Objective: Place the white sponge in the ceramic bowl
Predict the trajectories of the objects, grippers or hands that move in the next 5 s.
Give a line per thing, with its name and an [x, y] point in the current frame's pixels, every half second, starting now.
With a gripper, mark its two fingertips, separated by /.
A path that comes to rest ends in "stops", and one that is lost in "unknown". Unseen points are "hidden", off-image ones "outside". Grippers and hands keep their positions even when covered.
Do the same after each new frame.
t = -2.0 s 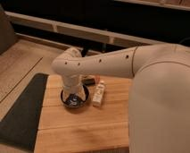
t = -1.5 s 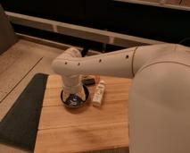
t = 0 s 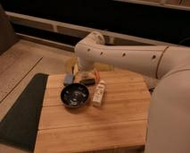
robot's right gripper: [75, 75]/[92, 72] [76, 73]/[93, 70] [71, 72]/[85, 67] [61, 73]/[73, 67] [60, 73]/[72, 67] [54, 72]/[64, 63] [55, 76]/[65, 67] [60, 81]/[71, 73] [63, 84]/[74, 78] [62, 85]/[74, 80] [66, 84]/[71, 82]

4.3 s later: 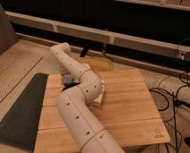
blue-gray sponge: [68, 79] [68, 80] [67, 79] [66, 76] [63, 71] [59, 67] [57, 66] [56, 69] [55, 69] [55, 69] [57, 65]
robot's right gripper: [63, 86]/[75, 80] [64, 85]/[73, 81] [68, 82]/[69, 82] [67, 77]/[67, 77] [64, 72]/[65, 72] [59, 67]/[60, 67] [59, 67]/[60, 66] [58, 69]/[58, 69] [57, 70]/[58, 69] [56, 70]/[57, 69] [59, 64]/[60, 63]

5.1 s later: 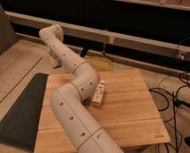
blue-gray sponge: [58, 63] [58, 64] [57, 67] [55, 67] [59, 69] [66, 71] [66, 71] [61, 73] [60, 73] stops
robot's right gripper: [59, 63]/[60, 63] [59, 64]/[60, 63] [59, 67]/[59, 67] [56, 67]/[57, 66] [63, 66]/[63, 66] [68, 70]/[69, 69] [68, 72]/[69, 71] [63, 73]/[63, 72] [62, 73]/[63, 73] [62, 73]/[63, 73] [61, 72]/[61, 71]

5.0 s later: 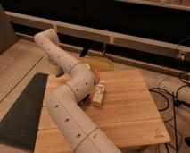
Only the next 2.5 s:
blue-gray sponge: [60, 72] [59, 72] [59, 72] [59, 69] [56, 67] [53, 65]
robot's right gripper: [61, 72]/[61, 71] [60, 72]/[61, 71] [60, 72]/[61, 71] [59, 68]/[60, 67] [55, 64]/[56, 63] [55, 64]/[56, 63]

